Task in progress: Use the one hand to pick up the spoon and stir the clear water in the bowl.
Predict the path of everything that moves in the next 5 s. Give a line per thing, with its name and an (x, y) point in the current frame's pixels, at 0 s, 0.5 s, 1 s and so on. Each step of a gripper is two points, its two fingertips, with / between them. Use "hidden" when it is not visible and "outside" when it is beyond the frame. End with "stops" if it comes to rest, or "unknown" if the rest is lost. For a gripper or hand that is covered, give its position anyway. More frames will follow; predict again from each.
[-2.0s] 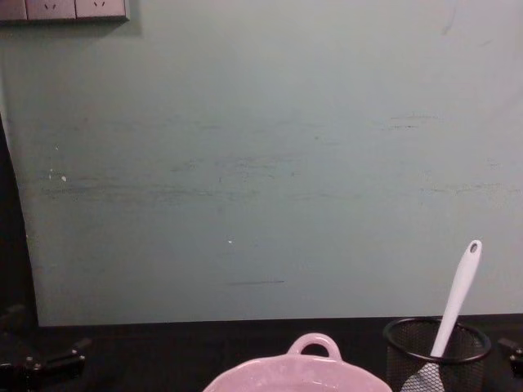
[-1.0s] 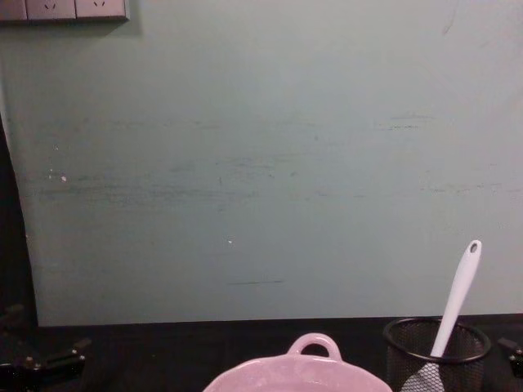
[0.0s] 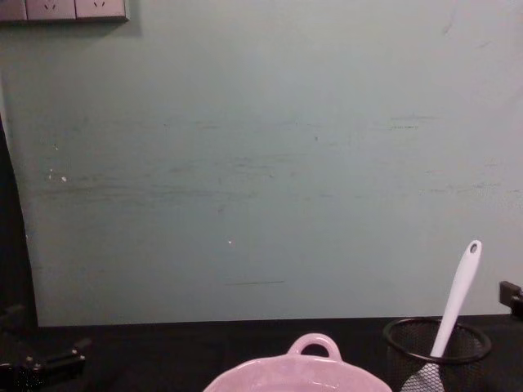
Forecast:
white silicone spatula: (440, 345) (440, 345) (440, 345) (440, 345) (440, 345) (441, 334) (444, 308) (441, 256) (438, 196) (425, 189) (409, 196)
robot's right gripper: (508, 291)/outside (471, 260)/outside (456, 253)/(500, 276) (445, 248)/(484, 275) (451, 253)/(474, 270) (460, 256)/(465, 260) (452, 228)/(458, 230) (430, 161)/(436, 161) (427, 95)/(433, 96) stops

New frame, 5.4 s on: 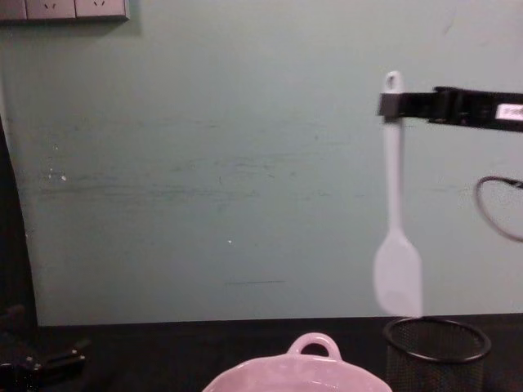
white silicone spatula: (395, 201) (332, 243) (289, 288) (280, 327) (271, 332) (267, 319) (298, 318) (286, 333) (265, 336) (258, 320) (285, 316)
robot's right gripper: (386, 104)/(392, 104) (296, 136)/(302, 135) (272, 201)/(279, 199) (264, 236)/(271, 234) (257, 245)/(264, 242) (253, 230)/(259, 228) (291, 228)/(297, 226) (291, 246)/(298, 244) (243, 244)/(250, 242) (240, 231)/(247, 229) (289, 223)/(296, 221)

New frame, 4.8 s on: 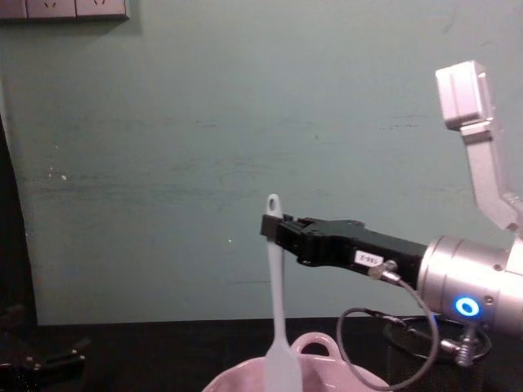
white silicone spatula: (279, 311) (295, 323) (297, 335) (256, 330) (269, 314) (296, 315) (300, 328) (255, 330) (267, 312) (277, 318) (281, 330)
robot's right gripper: (266, 223)/(273, 222) (309, 231)/(316, 229) (286, 243)/(293, 241) (234, 240)/(241, 238) (257, 224)/(264, 222) (297, 225)/(304, 223) (290, 239)/(297, 237) (239, 239)/(247, 236) (249, 225)/(256, 223) (294, 223)/(301, 221) (289, 238)/(296, 236)

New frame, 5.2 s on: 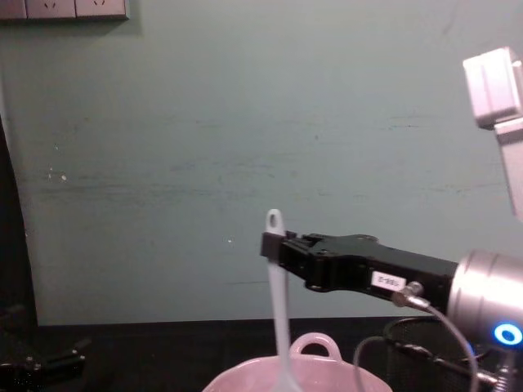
white silicone spatula: (283, 335) (291, 326) (299, 318) (307, 319) (269, 338) (233, 330) (261, 312) (299, 314) (312, 274) (324, 234) (337, 194)
robot's right gripper: (270, 242)/(277, 240) (227, 235)/(235, 233) (260, 223)/(267, 222) (296, 231)/(303, 229) (259, 248)/(266, 246) (209, 238)/(216, 236) (246, 225)/(253, 224) (286, 227)/(293, 225) (271, 234)/(278, 232) (277, 175)/(285, 174) (327, 99)/(334, 99)

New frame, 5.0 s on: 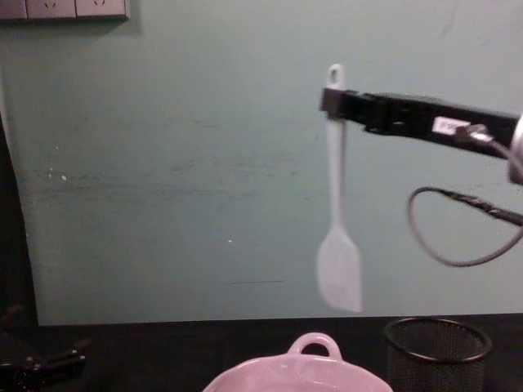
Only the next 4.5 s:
white silicone spatula: (337, 194) (400, 228) (430, 283) (430, 315) (434, 331) (437, 341) stops
robot's right gripper: (327, 99)/(334, 99) (424, 133)/(431, 132) (432, 193)/(439, 194) (440, 231)/(447, 233) (451, 249)/(457, 251) (454, 258)/(477, 268) (470, 275)/(515, 295) (515, 296)/outside (498, 333)/outside (498, 330)/outside

